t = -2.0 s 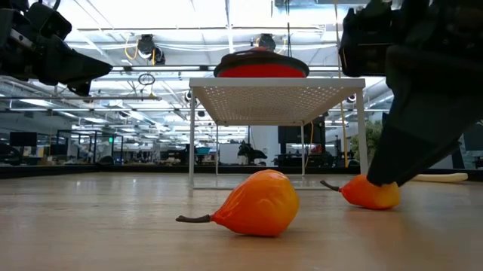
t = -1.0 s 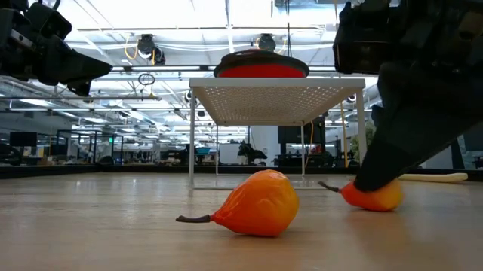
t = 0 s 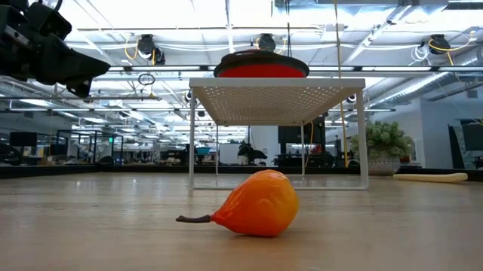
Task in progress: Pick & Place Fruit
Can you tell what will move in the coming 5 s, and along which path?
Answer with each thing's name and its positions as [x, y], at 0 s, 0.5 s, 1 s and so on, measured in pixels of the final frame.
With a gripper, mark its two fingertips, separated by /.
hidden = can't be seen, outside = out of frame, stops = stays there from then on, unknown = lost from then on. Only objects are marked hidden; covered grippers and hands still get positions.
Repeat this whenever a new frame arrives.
robot's right gripper: outside outside outside outside outside outside outside outside [286, 25]/[289, 23] [285, 48]/[288, 49] [286, 55]/[289, 58]

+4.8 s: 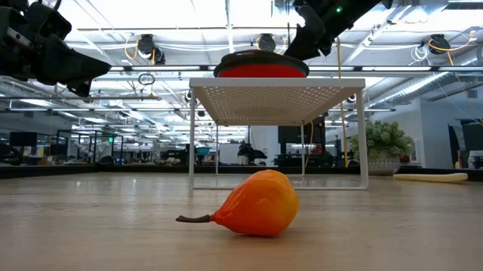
robot's left gripper: [109, 69]/[108, 68] [109, 69]/[108, 68] [109, 69]/[108, 68] [109, 69]/[108, 68] [109, 69]/[108, 68] [109, 69]/[108, 68] [117, 72]/[117, 72] [118, 66]/[117, 65] [128, 60]/[127, 59] [148, 23]/[147, 21] outside
robot's right gripper: [285, 53]/[287, 56] [287, 57]/[289, 60] [283, 59]/[286, 62] [280, 49]/[284, 54] [293, 6]/[293, 8] outside outside outside outside stops

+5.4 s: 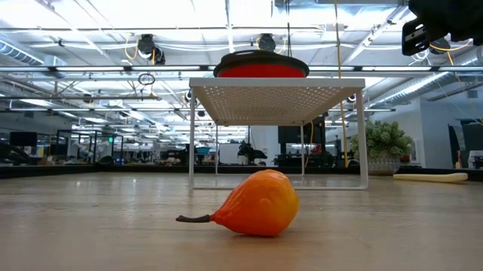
orange-red pear: [258, 205] [258, 205] [258, 205] [258, 205] [258, 205] [258, 205] [258, 205] [257, 204] [226, 80] hidden hidden
robot's left gripper: outside outside [242, 4]/outside [239, 62]/[240, 57] [247, 76]/[253, 32] [261, 173]/[279, 164] [256, 208]/[273, 226] [257, 221]/[263, 233] [231, 118]/[226, 114] outside outside

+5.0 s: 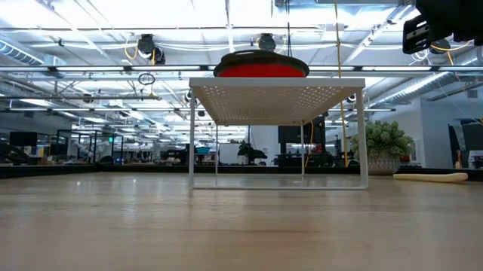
robot's left gripper: outside outside outside outside outside outside [246, 41]/[251, 40] [247, 54]/[251, 52] [249, 78]/[253, 76] stops

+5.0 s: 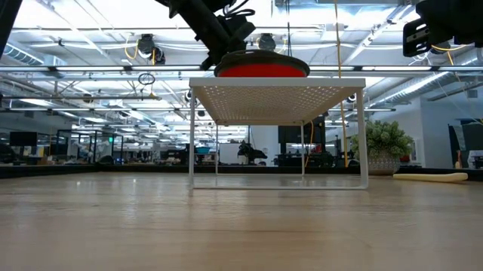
robot's left gripper: [249, 79]/[253, 77] [247, 76]/[256, 72] [235, 44]/[242, 39] [221, 30]/[221, 30] [223, 45]/[223, 44] [187, 52]/[187, 51] [159, 63]/[159, 62] [153, 57]/[152, 57] [146, 56]/[146, 55] [149, 59]/[148, 58] [149, 60]/[149, 59]
robot's right gripper: outside outside outside outside [421, 5]/[421, 5] [414, 9]/[414, 9] [385, 35]/[385, 35] [377, 31]/[377, 31] [370, 27]/[370, 27] [413, 72]/[413, 72] [440, 86]/[438, 91]

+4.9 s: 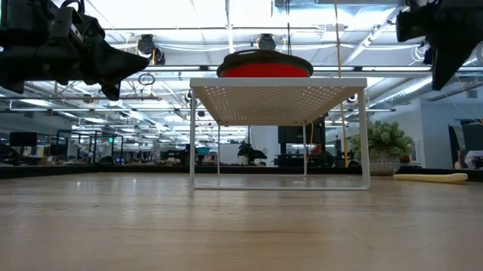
pale yellow knife: [431, 178] [431, 178] [431, 178] [431, 178] [431, 178] [431, 178] [435, 178] [433, 172] [428, 161] [402, 139] [378, 118]
robot's left gripper: [149, 60]/[148, 59] [150, 61]/[149, 59] [150, 62]/[150, 61] [151, 64]/[150, 63] [151, 65]/[150, 63] [151, 65]/[150, 63] [151, 65]/[150, 63] [151, 63]/[150, 62] [151, 58]/[150, 57] [148, 41]/[147, 39] [146, 10]/[145, 8]
robot's right gripper: [438, 82]/[437, 85] [447, 121]/[447, 127] [442, 147]/[449, 151] [430, 160]/[446, 162] [428, 170]/[445, 170] [436, 181]/[454, 181] [445, 182]/[457, 182] [440, 179]/[447, 180] [427, 159]/[435, 161] [401, 137]/[407, 140] [371, 112]/[376, 117]

